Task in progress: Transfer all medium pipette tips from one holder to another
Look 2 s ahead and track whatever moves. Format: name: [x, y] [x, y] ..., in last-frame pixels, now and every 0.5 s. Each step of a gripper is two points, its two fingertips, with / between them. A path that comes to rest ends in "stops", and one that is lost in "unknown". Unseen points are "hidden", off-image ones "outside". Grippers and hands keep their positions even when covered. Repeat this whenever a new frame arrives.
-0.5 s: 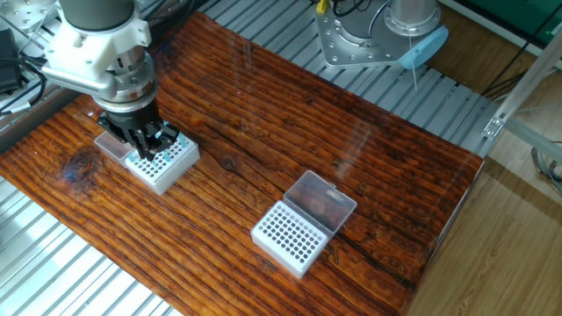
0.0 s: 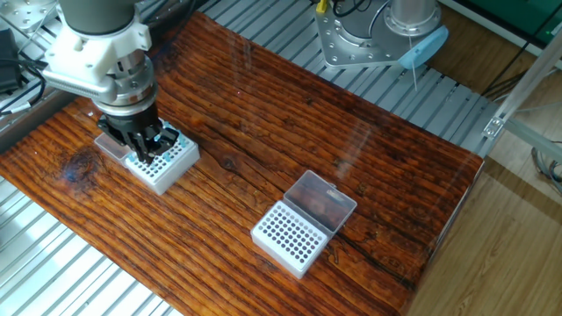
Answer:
gripper: [149, 159]/[149, 159] [151, 162]/[149, 161] [160, 167]/[142, 163] [151, 167]/[141, 164] [141, 175]/[140, 175]

